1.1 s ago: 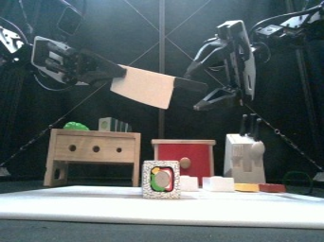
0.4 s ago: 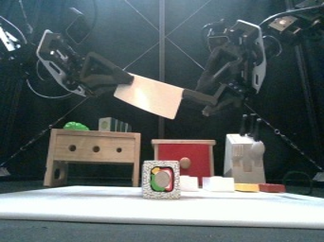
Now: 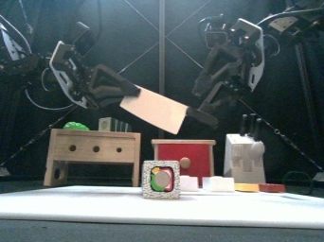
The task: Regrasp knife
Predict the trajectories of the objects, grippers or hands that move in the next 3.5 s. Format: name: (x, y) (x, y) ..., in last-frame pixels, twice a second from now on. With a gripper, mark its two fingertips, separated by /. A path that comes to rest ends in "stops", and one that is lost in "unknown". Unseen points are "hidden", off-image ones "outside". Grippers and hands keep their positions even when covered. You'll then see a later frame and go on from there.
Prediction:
wooden toy cleaver with black handle: (165, 109) (166, 107) (162, 101) (164, 106) (162, 112) (160, 117) (161, 120) (162, 123)
left gripper: (140, 91)/(138, 90) (140, 90)/(139, 89) (134, 87)/(132, 86) (131, 101)/(130, 100) (129, 105)/(128, 104) (128, 106)/(127, 105) (131, 108)/(130, 107) (134, 110)/(133, 109)
right gripper: (195, 93)/(198, 112) (193, 100)/(196, 117) (192, 111)/(193, 114) (194, 109)/(195, 111) (193, 115)/(194, 117) (191, 122)/(193, 124) (190, 125)/(192, 127) (190, 129)/(192, 130)

